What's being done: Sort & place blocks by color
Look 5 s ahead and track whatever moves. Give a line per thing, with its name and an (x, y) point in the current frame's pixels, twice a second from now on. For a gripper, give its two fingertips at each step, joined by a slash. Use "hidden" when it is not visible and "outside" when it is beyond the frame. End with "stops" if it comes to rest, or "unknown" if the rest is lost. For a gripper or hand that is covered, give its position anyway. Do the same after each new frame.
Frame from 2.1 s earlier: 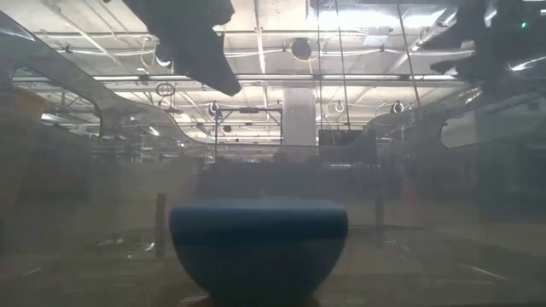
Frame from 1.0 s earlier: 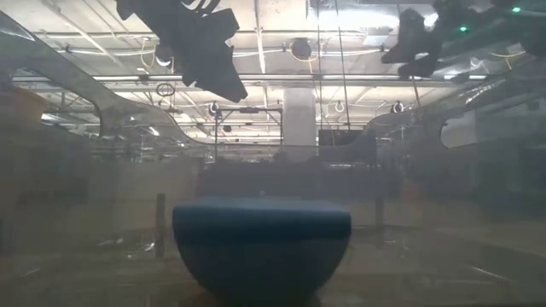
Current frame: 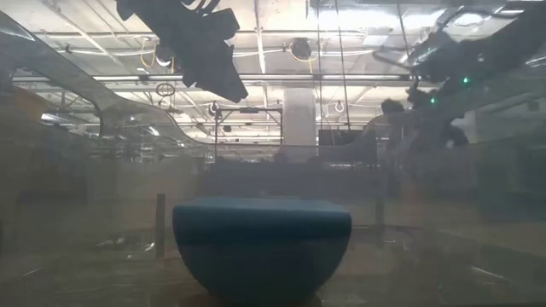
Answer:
red block: (410, 189) (410, 189) (410, 189) (410, 189) (392, 163) (356, 103) (337, 53) (327, 40) (311, 29) (300, 22) (298, 21)
robot's left gripper: (239, 100)/(245, 96) (240, 99)/(245, 96) (240, 99)/(245, 96) (239, 100)/(245, 96) (240, 99)/(245, 96) (268, 55)/(270, 56) (282, 28)/(286, 27) (287, 19)/(290, 19) (287, 7)/(293, 7) (291, 12)/(299, 18) (285, 13)/(295, 21)
robot's right gripper: (385, 138)/(403, 146) (392, 162)/(411, 167) (396, 176)/(416, 179) (397, 182)/(409, 184) (385, 164)/(394, 168) (343, 71)/(345, 83) (334, 23)/(332, 38) (329, 27)/(328, 42) outside/(305, 14) outside/(297, 13) outside/(296, 14)

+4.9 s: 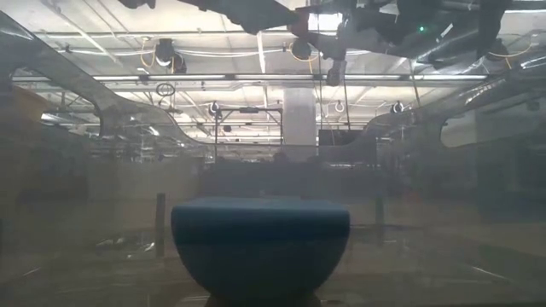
red block: (298, 21) (298, 22) (297, 19) (297, 14) (297, 9) (292, 9) (269, 14) (161, 13) (25, 9) hidden hidden
robot's left gripper: (287, 13)/(297, 21) (276, 14)/(286, 26) (285, 12)/(295, 19) (292, 7)/(301, 10) (293, 9)/(299, 10) (293, 3)/(298, 4) (279, 16)/(283, 13) (164, 4)/outside outside outside outside
robot's right gripper: outside/(295, 13) (300, 12)/(298, 26) outside/(296, 12) outside/(296, 5) outside/(295, 5) outside/(309, 13) (330, 7)/(331, 35) (336, 32)/(342, 59) (351, 1)/(355, 32) (373, 28)/(380, 58) (374, 32)/(381, 61)

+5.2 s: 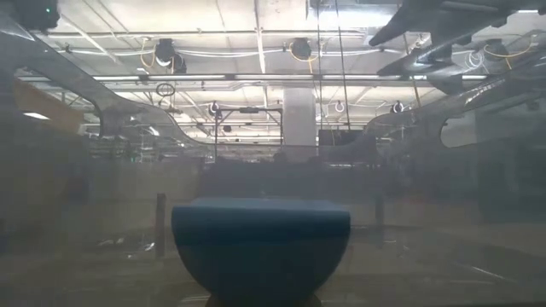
robot's left gripper: outside outside (212, 8)/outside (237, 41)/(238, 6) (234, 45)/(232, 12) (241, 59)/(244, 34) (245, 71)/(250, 52) (244, 73)/(249, 55) stops
robot's right gripper: (372, 28)/(379, 56) (395, 76)/(406, 94) (415, 110)/(430, 120) (375, 90)/(389, 100) (408, 112)/(423, 120) (447, 132)/(460, 136) (468, 142)/(481, 145) (473, 144)/(487, 146) (476, 155)/(488, 155) (479, 155)/(480, 155) (523, 180)/(500, 177)

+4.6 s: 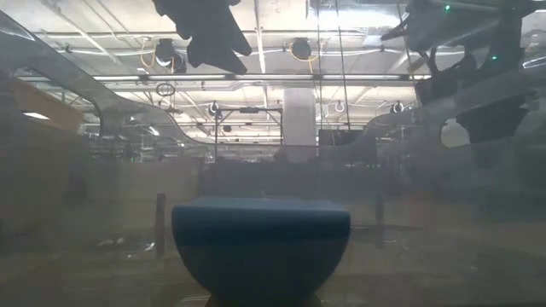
dark block: hidden hidden hidden hidden (420, 147) (363, 75) (329, 24) (322, 11) (314, 8) stops
robot's left gripper: (244, 73)/(248, 55) (243, 74)/(247, 56) (243, 74)/(247, 56) (244, 73)/(248, 56) (267, 67)/(271, 50) (303, 47)/(312, 30) (316, 8)/outside outside outside outside outside
robot's right gripper: (484, 155)/(479, 155) (529, 188)/(505, 183) (519, 195)/(503, 190) (509, 193)/(502, 190) (394, 117)/(394, 122) (335, 33)/(335, 43) outside/(324, 3) outside outside outside outside

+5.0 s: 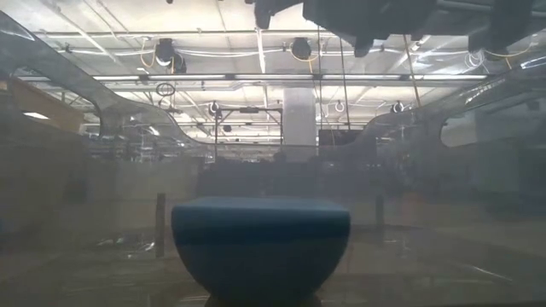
dark block: (313, 7) (257, 58) (202, 109) (156, 155) (154, 174) (154, 177) hidden hidden hidden hidden hidden
robot's left gripper: outside (270, 47)/(275, 42) (208, 100)/(214, 101) (155, 153)/(161, 157) (154, 157)/(162, 160) (152, 156)/(165, 161) (188, 110)/(200, 109) (202, 85)/(213, 79) (209, 77)/(219, 69) stops
robot's right gripper: outside (333, 53)/(337, 60) (337, 63)/(341, 69) (340, 69)/(344, 75) (341, 71)/(344, 77) (355, 90)/(359, 95) (396, 106)/(402, 117) (374, 53)/(377, 75) outside outside/(339, 4) (420, 99)/(429, 108)

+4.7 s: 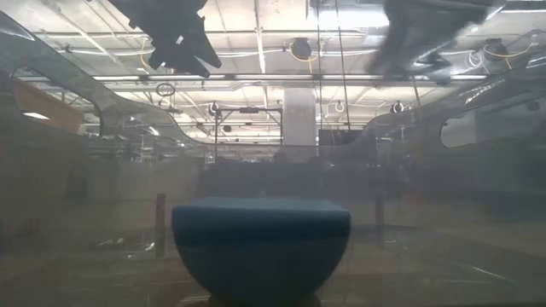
dark block: hidden hidden hidden hidden hidden hidden (333, 23) (318, 16) (312, 10) (311, 8) hidden
robot's left gripper: (210, 75)/(220, 66) (210, 75)/(220, 66) (210, 75)/(220, 67) (208, 77)/(219, 68) (208, 78)/(218, 69) (208, 78)/(218, 69) (210, 76)/(220, 66) (248, 62)/(252, 51) (269, 24)/(278, 25) outside outside
robot's right gripper: (367, 54)/(373, 67) (455, 125)/(467, 135) (484, 167)/(508, 177) (488, 196)/(507, 201) (514, 207)/(520, 207) (507, 190)/(510, 192) (356, 40)/(358, 56) outside/(313, 2) outside/(310, 6) outside/(310, 3) outside

